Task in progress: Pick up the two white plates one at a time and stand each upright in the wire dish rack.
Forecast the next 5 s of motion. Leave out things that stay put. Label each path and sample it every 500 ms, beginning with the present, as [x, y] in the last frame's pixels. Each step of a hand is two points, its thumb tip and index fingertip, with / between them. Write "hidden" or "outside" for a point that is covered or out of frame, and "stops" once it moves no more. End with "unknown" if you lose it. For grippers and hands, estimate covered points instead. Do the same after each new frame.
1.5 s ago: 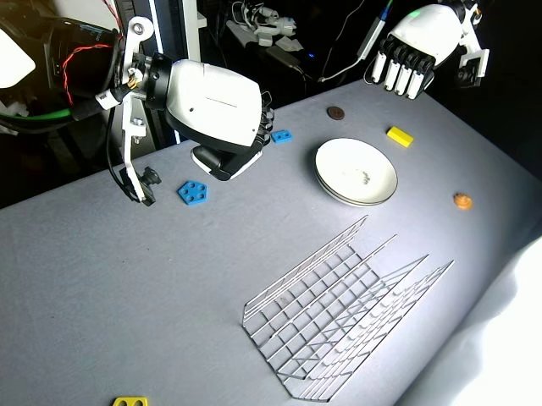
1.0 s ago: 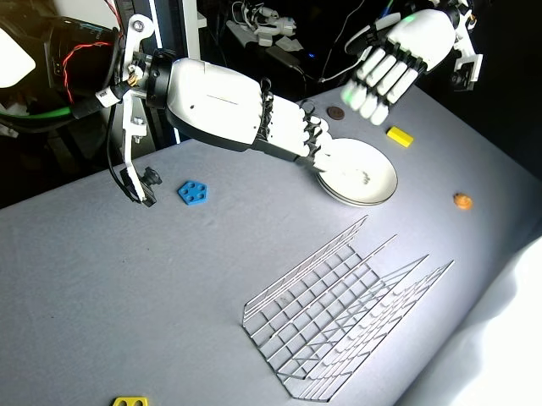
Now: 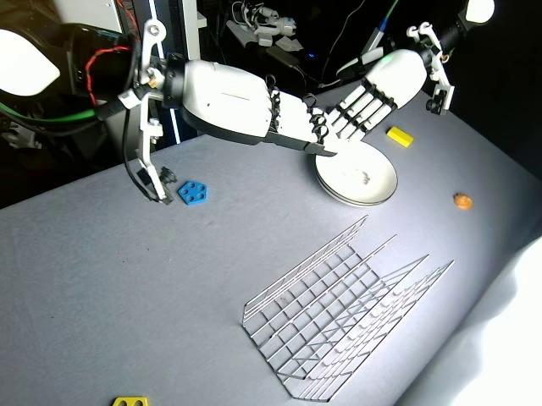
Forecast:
white plate: [357, 171] [357, 171] [357, 171] [357, 171] [357, 171] [356, 171] [351, 173] [344, 176] stops
left robot hand: [284, 123]/[331, 125] [293, 130]/[340, 132] [301, 138]/[348, 140] [299, 141]/[343, 142] [297, 142]/[339, 142] [296, 142]/[338, 143] [296, 143]/[338, 144] [297, 155]/[342, 148] [309, 176]/[346, 161] [316, 181]/[347, 162] [323, 186]/[349, 164]
right robot hand: [338, 75]/[323, 126] [345, 87]/[336, 138] [353, 98]/[349, 151] [355, 104]/[354, 154] [355, 106]/[355, 155] [352, 107]/[352, 157] [341, 112]/[340, 163] [329, 116]/[336, 164] stops

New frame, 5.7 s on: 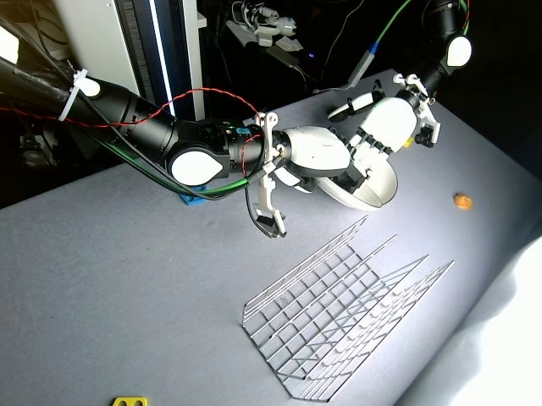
white plate: [344, 176] [342, 180] [346, 174] [343, 161] [344, 155] [351, 145] [375, 145] [390, 160] [393, 183] [390, 207] [387, 231]
left robot hand: [329, 185]/[341, 165] [326, 187]/[340, 167] [329, 178]/[348, 161] [331, 159]/[353, 142] [334, 146]/[359, 132] [341, 131]/[368, 120] [361, 127]/[392, 120] [375, 138]/[408, 134] [379, 158]/[413, 158] [377, 180]/[413, 182] [375, 202]/[412, 206]
right robot hand: [329, 118]/[340, 166] [337, 115]/[350, 163] [350, 92]/[359, 145] [366, 83]/[383, 140] [377, 78]/[389, 143] [384, 79]/[386, 146] [386, 88]/[382, 154] [382, 93]/[383, 161] [376, 99]/[381, 164] [371, 104]/[380, 166] [365, 109]/[379, 167]

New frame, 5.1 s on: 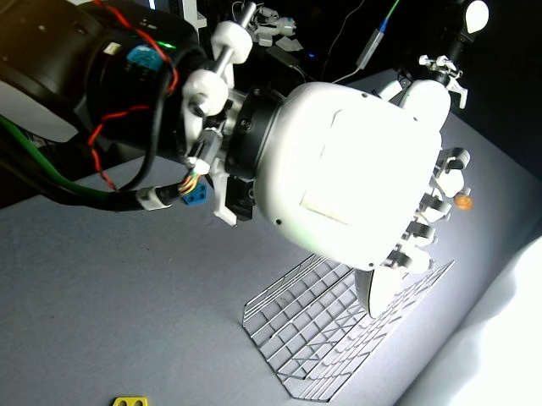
white plate: [386, 236] [376, 234] [369, 239] [362, 249] [356, 258] [353, 269] [350, 280] [346, 292] [337, 306] [335, 311] [333, 318]
left robot hand: [374, 206]/[412, 211] [364, 206]/[402, 211] [356, 212]/[392, 220] [349, 223]/[385, 235] [342, 233]/[377, 250] [345, 244]/[376, 264] [347, 254]/[375, 277] [347, 265]/[371, 290] [340, 277]/[362, 303] [338, 282]/[359, 309] [339, 285]/[357, 316]

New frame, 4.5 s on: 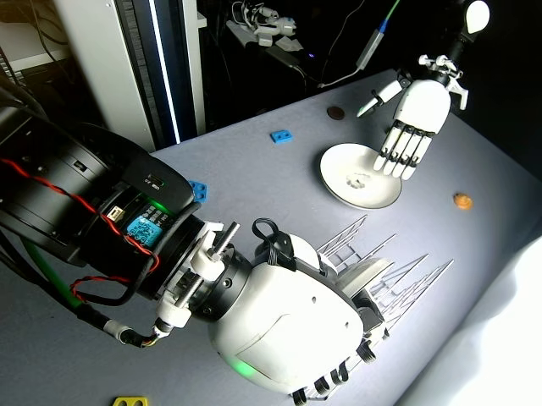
white plate: [335, 311] [333, 318] [331, 323] stops
white plate: [361, 176] [361, 176] [361, 176] [361, 176] [361, 176] hidden hidden [373, 175] stops
left robot hand: [338, 282]/[359, 309] [339, 285]/[357, 316] [346, 285]/[375, 334] [352, 276]/[386, 339] [378, 279]/[420, 343] [436, 241]/[521, 272] [389, 198]/[460, 205] [351, 164]/[409, 151] [346, 169]/[395, 152] [343, 174]/[385, 154] [348, 181]/[391, 161]

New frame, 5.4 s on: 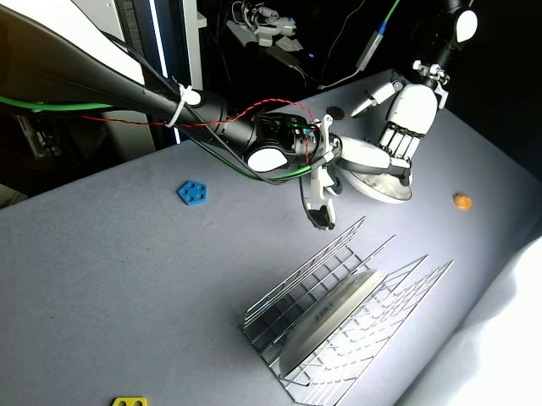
white plate: [373, 175] [373, 175] [368, 175] [357, 173] [350, 161] [352, 146] [359, 141] [361, 160] [359, 189] [353, 210] [349, 220]
left robot hand: [354, 184]/[396, 166] [362, 186]/[381, 166] [355, 185]/[369, 166] [341, 181]/[358, 163] [338, 163]/[360, 147] [343, 141]/[368, 129] [350, 128]/[378, 122] [353, 141]/[383, 140] [353, 165]/[384, 169] [347, 184]/[379, 191] [343, 195]/[375, 202]
right robot hand: [351, 115]/[370, 167] [351, 115]/[371, 167] [353, 114]/[372, 168] [357, 111]/[377, 166] [369, 102]/[396, 157] [380, 86]/[399, 149] [392, 78]/[403, 147] [393, 82]/[406, 149] [388, 88]/[407, 151] [384, 90]/[407, 151] [384, 91]/[407, 151]

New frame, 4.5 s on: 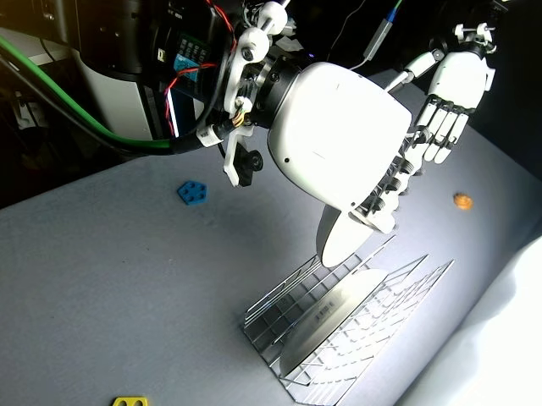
white plate: [331, 323] [331, 323] [331, 323] [331, 324] [331, 325] [332, 327] [333, 328] [338, 333] [335, 331] [328, 324] [328, 324]
white plate: [353, 210] [349, 220] [345, 229] [345, 238] [345, 248] [345, 252] stops
left robot hand: [347, 184]/[379, 191] [343, 195]/[375, 202] [340, 206]/[371, 214] [340, 217]/[369, 224] [340, 227]/[367, 235] [338, 234]/[365, 241] [337, 234]/[367, 243] [342, 223]/[397, 246] [356, 210]/[431, 242] [372, 186]/[452, 216] [367, 149]/[454, 173]
right robot hand: [384, 90]/[407, 151] [384, 91]/[407, 151] [383, 92]/[407, 151] [382, 92]/[407, 151] [382, 92]/[407, 151] [381, 92]/[405, 151] [376, 92]/[397, 150] [369, 90]/[386, 147] [362, 86]/[375, 144] [355, 81]/[368, 136] [350, 72]/[362, 122]

